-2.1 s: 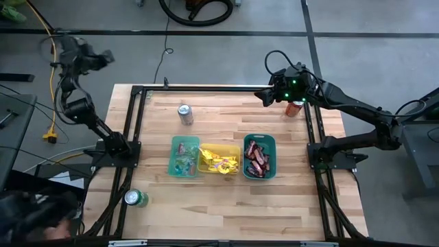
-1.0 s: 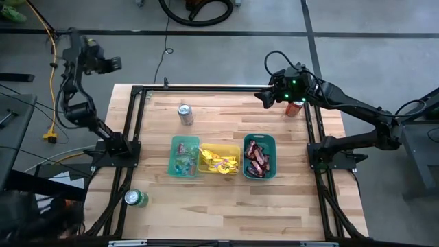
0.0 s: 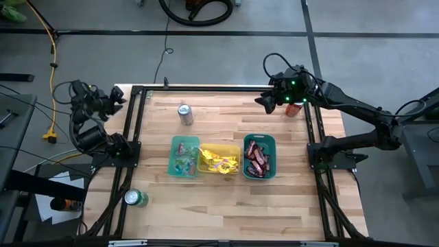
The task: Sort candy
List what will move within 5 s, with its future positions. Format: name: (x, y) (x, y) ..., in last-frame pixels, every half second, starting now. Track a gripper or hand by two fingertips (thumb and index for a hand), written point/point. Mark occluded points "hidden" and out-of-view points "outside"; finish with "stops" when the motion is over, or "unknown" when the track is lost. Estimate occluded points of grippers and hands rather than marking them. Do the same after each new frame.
hand on the left: outside outside outside (78, 227)/(80, 209) (80, 227)/(87, 212) (80, 228)/(89, 215) outside outside outside outside outside
robot's left gripper: (122, 106)/(125, 101) (129, 96)/(130, 91) (99, 79)/(100, 74) (118, 52)/(120, 48) (137, 71)/(141, 70) (127, 68)/(131, 67) (104, 93)/(108, 90) (106, 108)/(111, 105) (132, 117)/(137, 115) (143, 107)/(147, 106) (162, 97)/(167, 97)

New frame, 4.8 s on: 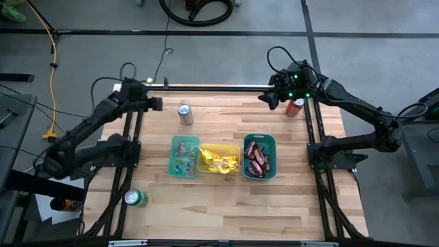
robot's left gripper: (157, 103)/(161, 103) (155, 93)/(160, 93) (150, 98)/(156, 98) (147, 101)/(152, 102) (146, 97)/(150, 99) (149, 97)/(154, 98) (148, 95)/(153, 95) (146, 95)/(151, 94) (150, 101)/(154, 98) (164, 97)/(164, 97) (188, 91)/(188, 91)

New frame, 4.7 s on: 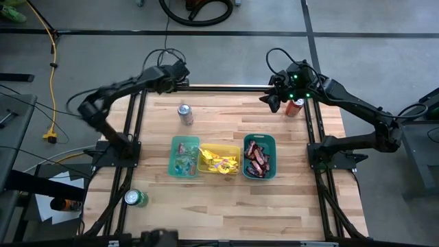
green candy in clear wrapper: hidden hidden (183, 143) (187, 151) stops
pink candy in clear wrapper: hidden hidden hidden hidden (272, 95) (272, 95) hidden (272, 95) (272, 95) (256, 98) (236, 101)
robot's left gripper: (169, 87)/(169, 87) (193, 107)/(193, 107) (183, 147)/(183, 147) (178, 150)/(179, 153) (189, 142)/(190, 148) (184, 125)/(185, 131) (182, 122)/(185, 128) (177, 114)/(181, 118) (177, 115)/(181, 118) (176, 116)/(180, 121) (170, 119)/(171, 124)
robot's right gripper: (259, 99)/(264, 93) (256, 101)/(260, 97) (247, 112)/(250, 108) (246, 124)/(249, 118) (260, 120)/(262, 114) (253, 113)/(259, 111) (252, 92)/(260, 92) (269, 87)/(277, 87) (268, 95)/(276, 94) (268, 99)/(269, 99) (240, 94)/(240, 94)

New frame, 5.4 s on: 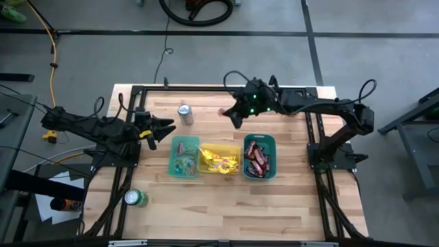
pink candy in clear wrapper: (222, 112) (214, 128) (204, 130) (191, 150) (189, 156) stops
robot's left gripper: (174, 121)/(175, 127) (178, 124)/(180, 130) (181, 130)/(183, 137) (181, 131)/(182, 139) (180, 125)/(181, 133) (179, 123)/(181, 130) (179, 122)/(181, 130) (181, 130)/(182, 138) (183, 129)/(184, 136) stops
robot's right gripper: (223, 113)/(223, 113) (217, 130)/(217, 130) (207, 132)/(207, 132) (189, 151)/(189, 151) (189, 156)/(189, 156) (189, 160)/(190, 153) (200, 127)/(203, 119) (254, 83)/(263, 83) (282, 83)/(291, 84) (285, 94)/(294, 94) (286, 96)/(292, 96)

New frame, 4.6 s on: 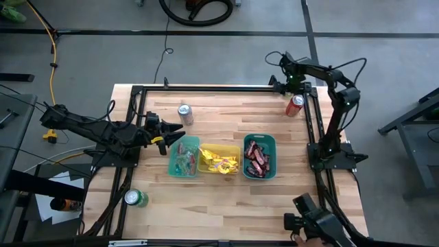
green candy in clear wrapper: (287, 94) (287, 94) (287, 94) (287, 95) (287, 96) hidden hidden hidden hidden (184, 163) (184, 164)
robot's left gripper: (183, 127)/(185, 132) (183, 128)/(185, 134) (183, 128)/(185, 134) (183, 129)/(185, 135) (183, 129)/(185, 135) (178, 129)/(178, 135) stops
robot's right gripper: (284, 96)/(294, 96) (288, 96)/(290, 96) (286, 89)/(286, 89) (286, 92)/(292, 92) (284, 97)/(292, 97) (277, 84)/(277, 84) (219, 109)/(219, 109) (185, 160)/(185, 160) (179, 158)/(179, 157) (184, 160)/(184, 155) (187, 151)/(188, 142)

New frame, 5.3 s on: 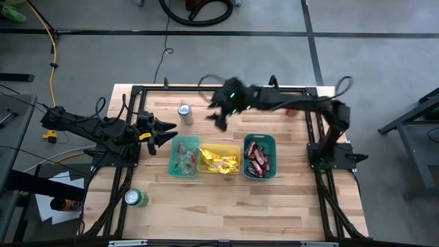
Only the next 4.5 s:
green candy in clear wrapper: hidden hidden hidden hidden hidden hidden (287, 114) (286, 116) (284, 118) (284, 123)
red soda can: (294, 106) (294, 106) (294, 106) (294, 106) (295, 109) (291, 120) (283, 134) (281, 138) (280, 141) (279, 143)
hand on the right: outside outside (305, 238)/(313, 235) (300, 224)/(309, 221) (287, 228)/(298, 224) (281, 234)/(293, 226) (283, 233)/(296, 223) outside outside outside
robot's right gripper: (204, 121)/(206, 111) (251, 77)/(259, 70) (294, 75)/(304, 76) (294, 73)/(302, 78) (294, 84)/(300, 90) (302, 93)/(306, 100) (292, 95)/(297, 101) (287, 108)/(296, 111) (283, 117)/(292, 119) (283, 121)/(290, 126)

